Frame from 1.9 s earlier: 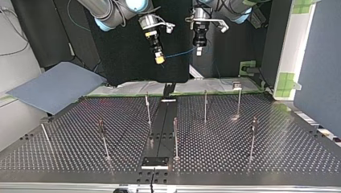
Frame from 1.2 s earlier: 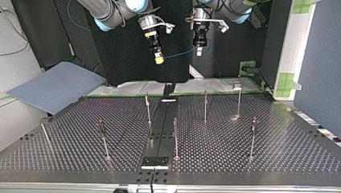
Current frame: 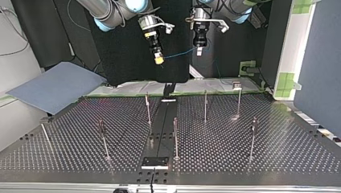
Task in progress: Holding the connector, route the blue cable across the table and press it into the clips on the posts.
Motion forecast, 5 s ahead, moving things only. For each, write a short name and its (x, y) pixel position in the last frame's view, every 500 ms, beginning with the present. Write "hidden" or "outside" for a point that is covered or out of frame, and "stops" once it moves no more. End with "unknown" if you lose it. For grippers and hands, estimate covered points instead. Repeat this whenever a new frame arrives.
blue cable with connector: (195, 49) (195, 49) (195, 49) (195, 49) (196, 50) (202, 57) (211, 63) (221, 68) (228, 74) (234, 81) (240, 87)
robot's left gripper: (199, 55) (199, 55) (199, 55) (199, 55) (199, 55) (209, 62) (225, 74) (233, 77) (233, 78) (236, 82) (248, 93)
robot's right gripper: (160, 60) (160, 60) (160, 60) (160, 60) (161, 62) (160, 70) (162, 80) (168, 84) (176, 87) (188, 92) (193, 97)

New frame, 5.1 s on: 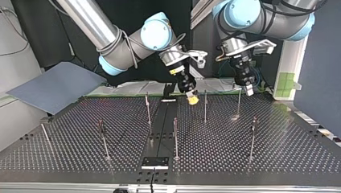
blue cable with connector: (241, 88) (246, 95) (251, 102) (256, 109) (259, 118) (261, 120) (260, 121) (257, 126) (255, 126) (253, 123) (250, 121)
robot's left gripper: (251, 94) (257, 102) (260, 108) (269, 114) (273, 123) (280, 132) (280, 137) (275, 139) (274, 138) (276, 133) (266, 118)
robot's right gripper: (194, 97) (198, 103) (200, 116) (212, 117) (215, 121) (212, 122) (210, 123) (203, 127) (202, 127) stops

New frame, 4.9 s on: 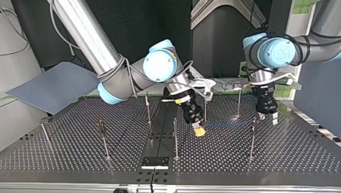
blue cable with connector: (251, 121) (249, 121) (248, 122) (246, 123) (246, 124) (246, 125) (244, 119) (240, 110) (234, 100) (230, 92) (226, 86)
robot's left gripper: (269, 121) (260, 107) (249, 105) (243, 117) (240, 130) (241, 132) (241, 128) (236, 115) (229, 102) (226, 87) (219, 79)
robot's right gripper: (201, 128) (197, 129) (196, 130) (196, 130) (196, 129) (196, 129) (196, 126) (196, 115) (190, 104) (185, 95) (186, 90)

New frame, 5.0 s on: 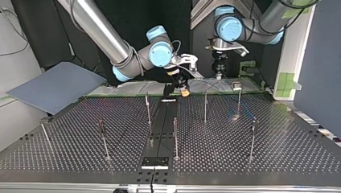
blue cable with connector: (226, 86) (225, 91) (224, 101) (223, 104) (222, 103) (224, 97) (225, 94) stops
robot's left gripper: (219, 79) (216, 89) (221, 101) (224, 107) (224, 107) (221, 94) (218, 91) (215, 90) (209, 91) (200, 87) (191, 89)
robot's right gripper: (186, 90) (182, 93) (179, 97) (175, 100) (172, 102) (170, 101) (169, 102) (170, 101) (169, 102) (168, 102) (166, 103)

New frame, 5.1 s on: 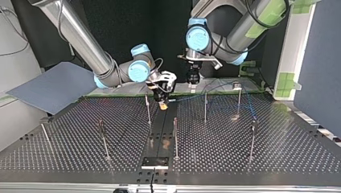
blue cable with connector: (224, 93) (224, 93) (223, 93) (222, 94) (221, 94) (219, 96) (216, 97) (213, 101) (211, 105) (208, 108) (207, 108)
robot's left gripper: (191, 89) (192, 98) (192, 106) (193, 107) (194, 103) (194, 96) (192, 96) (193, 105) (195, 115) (195, 118) (191, 118)
robot's right gripper: (165, 103) (165, 103) (166, 103) (165, 104) (164, 103) (161, 101) (159, 102) (151, 108) (142, 109) (143, 111) (139, 116)

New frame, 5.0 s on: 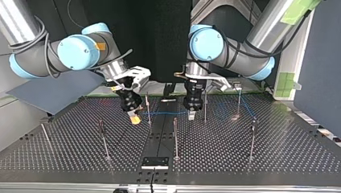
blue cable with connector: (207, 108) (206, 112) (204, 117) (203, 118) (201, 115) (199, 113) (197, 111) (196, 109) stops
robot's left gripper: (191, 118) (190, 125) (190, 133) (194, 134) (192, 119) (186, 103) (169, 101) (161, 106) (157, 113) (155, 130) (150, 137)
robot's right gripper: (139, 116) (136, 119) (130, 125) (127, 126) (126, 127) (123, 126) (121, 127) stops

